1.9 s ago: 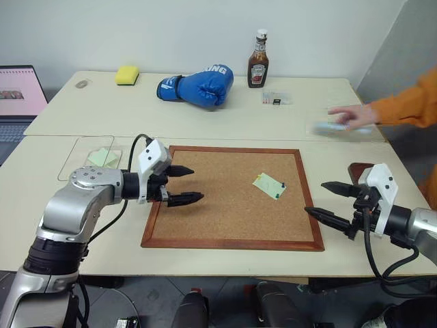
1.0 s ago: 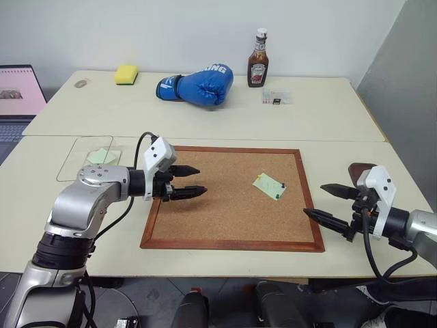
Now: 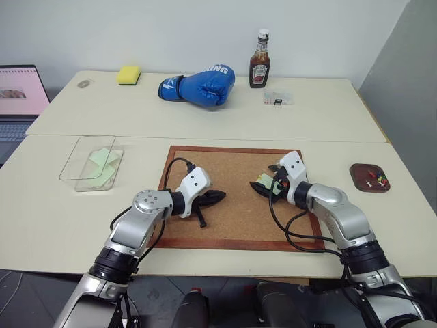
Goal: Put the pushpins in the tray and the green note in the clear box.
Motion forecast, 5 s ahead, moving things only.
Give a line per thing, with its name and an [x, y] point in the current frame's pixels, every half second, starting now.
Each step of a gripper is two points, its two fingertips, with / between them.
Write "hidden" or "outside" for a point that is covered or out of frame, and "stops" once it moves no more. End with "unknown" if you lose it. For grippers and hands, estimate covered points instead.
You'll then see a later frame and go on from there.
yellow pushpin: [259, 177] [259, 177] [255, 173] [260, 159] [310, 152] hidden hidden hidden hidden [365, 170] [365, 170]
right gripper: [268, 167]/[250, 182] [260, 172]/[254, 177] [255, 171]/[253, 173] [259, 158]/[259, 160] [309, 150]/[309, 152] [341, 157]/[340, 159] [363, 165]/[362, 168] [365, 167]/[360, 170] [344, 166]/[330, 174] [303, 166]/[286, 179] [286, 177]/[275, 186]

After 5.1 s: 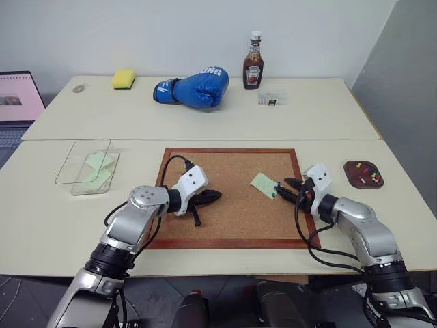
dark blue pushpin: [280, 184] [278, 184] [279, 172] [330, 157] hidden hidden hidden hidden hidden hidden [357, 169]
right gripper: [284, 180]/[274, 187] [277, 182]/[275, 184] [277, 169]/[277, 172] [328, 155]/[328, 157] [369, 156]/[368, 159] [361, 165]/[358, 168] [356, 165]/[347, 172] [335, 161]/[319, 172] [310, 163]/[293, 178] [291, 176]/[280, 187] [273, 189]/[267, 196]

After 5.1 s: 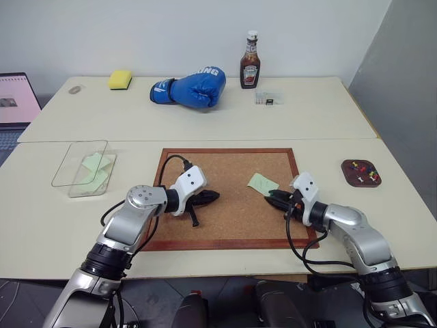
green pushpin: [272, 195] [269, 186] [268, 172] [268, 168] [264, 163] [261, 161] [267, 160] [292, 153] hidden hidden hidden
green paper note: [264, 185] [263, 181] [263, 174] [264, 172] [261, 166] [257, 165] [258, 167] [262, 167] [268, 184] [267, 186] [266, 188]
left gripper: [219, 194]/[219, 196] [219, 194]/[219, 196] [221, 193]/[222, 196] [232, 179]/[236, 188] [252, 157]/[258, 173] [259, 163]/[262, 174] [260, 168]/[260, 170] [266, 166]/[265, 168] [271, 182]/[271, 184] [270, 183]/[270, 185] [270, 185]/[269, 187]
right gripper: [269, 191]/[264, 197] [267, 184]/[266, 186] [266, 170]/[265, 172] [266, 166]/[266, 168] [263, 161]/[262, 163] [260, 159]/[259, 161] [265, 158]/[264, 160] [290, 151]/[290, 153] [361, 166]/[360, 168] [367, 168]/[365, 171] [373, 170]/[370, 172]

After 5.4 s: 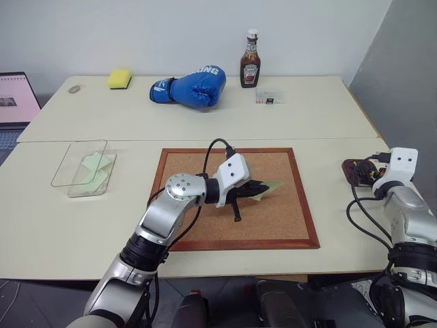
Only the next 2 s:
green paper note: [265, 189] [260, 184] [254, 178] [238, 161] hidden
left gripper: [269, 187]/[268, 189] [264, 181]/[264, 183] [258, 175]/[258, 177] [199, 155]/[200, 156] [95, 147]/[99, 147]
right gripper: [377, 171]/[374, 174] [375, 161]/[358, 165] [368, 150]/[341, 153] [308, 143]/[284, 159] [248, 144]/[229, 171]

